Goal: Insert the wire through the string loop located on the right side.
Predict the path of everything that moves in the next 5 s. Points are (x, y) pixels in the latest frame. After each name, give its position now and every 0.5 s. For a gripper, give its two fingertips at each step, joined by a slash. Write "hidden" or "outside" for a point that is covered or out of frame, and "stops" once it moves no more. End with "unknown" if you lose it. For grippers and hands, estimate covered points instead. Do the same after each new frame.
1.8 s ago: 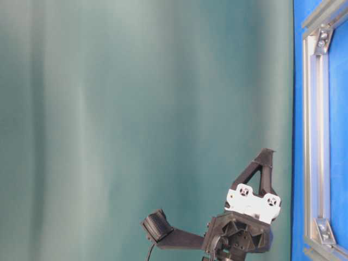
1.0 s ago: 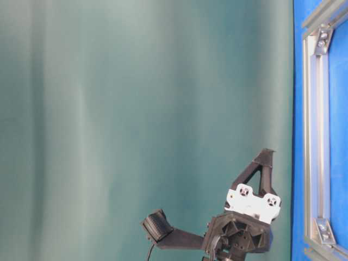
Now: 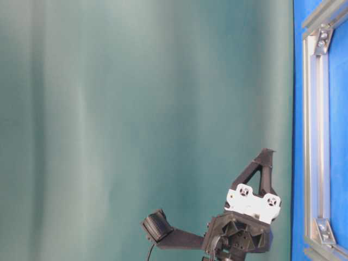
left gripper: (273, 151)/(272, 150) (273, 151)/(272, 150) (273, 151)/(272, 150) (273, 151)/(272, 150) (273, 150)/(272, 150) (272, 150)/(271, 150) (279, 144)/(277, 143) (345, 145)/(343, 144) outside (347, 86)/(345, 85) outside

